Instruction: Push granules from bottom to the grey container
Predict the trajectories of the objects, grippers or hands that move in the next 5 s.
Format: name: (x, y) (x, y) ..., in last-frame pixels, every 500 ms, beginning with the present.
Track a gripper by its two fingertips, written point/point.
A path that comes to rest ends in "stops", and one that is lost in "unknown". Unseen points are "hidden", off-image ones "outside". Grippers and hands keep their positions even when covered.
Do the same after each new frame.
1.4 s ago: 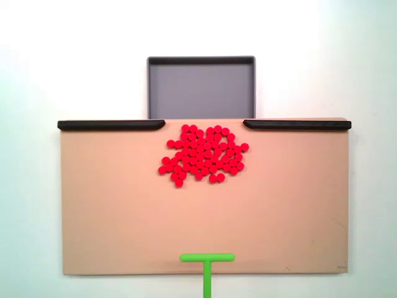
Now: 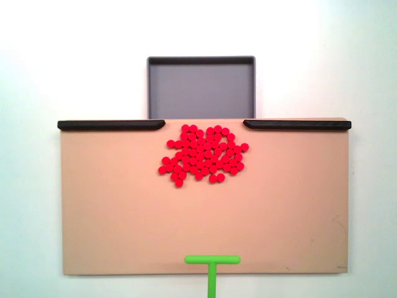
green T-shaped pusher with brown handle: (212, 297) (212, 297) (212, 297) (209, 286) (207, 270) (203, 251) (202, 235) (201, 213) (202, 199) (207, 205) (206, 250)
pile of red granules: (202, 155) (202, 155) (202, 155) (202, 155) (202, 155) (202, 155) (202, 155) (202, 153) (202, 145) stops
black robot gripper: outside outside outside outside (197, 287)/(218, 288) (193, 274)/(213, 274) (192, 257)/(212, 257) (192, 234)/(211, 234) (193, 220)/(212, 220) (198, 225)/(217, 225) (195, 276)/(219, 276)

